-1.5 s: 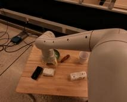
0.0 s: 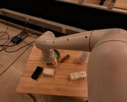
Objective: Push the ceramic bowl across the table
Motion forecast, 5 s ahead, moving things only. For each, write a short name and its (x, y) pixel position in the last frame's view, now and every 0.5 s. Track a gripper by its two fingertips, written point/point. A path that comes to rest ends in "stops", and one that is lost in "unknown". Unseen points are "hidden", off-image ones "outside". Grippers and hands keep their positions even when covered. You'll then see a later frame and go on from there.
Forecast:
green ceramic bowl: (51, 56) (51, 56) (51, 56) (51, 56) (51, 56) (51, 56) (51, 57) (54, 58) (57, 61) (57, 65) (56, 68)
white rectangular block: (49, 72) (49, 72) (49, 72) (49, 72) (49, 72) (49, 72) (49, 72) (49, 72) (49, 72) (48, 73) (46, 75)
robot's right gripper: (45, 67)/(57, 66) (45, 67)/(57, 66) (45, 67)/(57, 66) (45, 64)/(56, 63) (45, 61)/(56, 60) (47, 60)/(56, 60) (48, 60)/(57, 60) (51, 62)/(61, 62) (53, 67)/(63, 67) (52, 71)/(63, 71) (49, 75)/(60, 74)

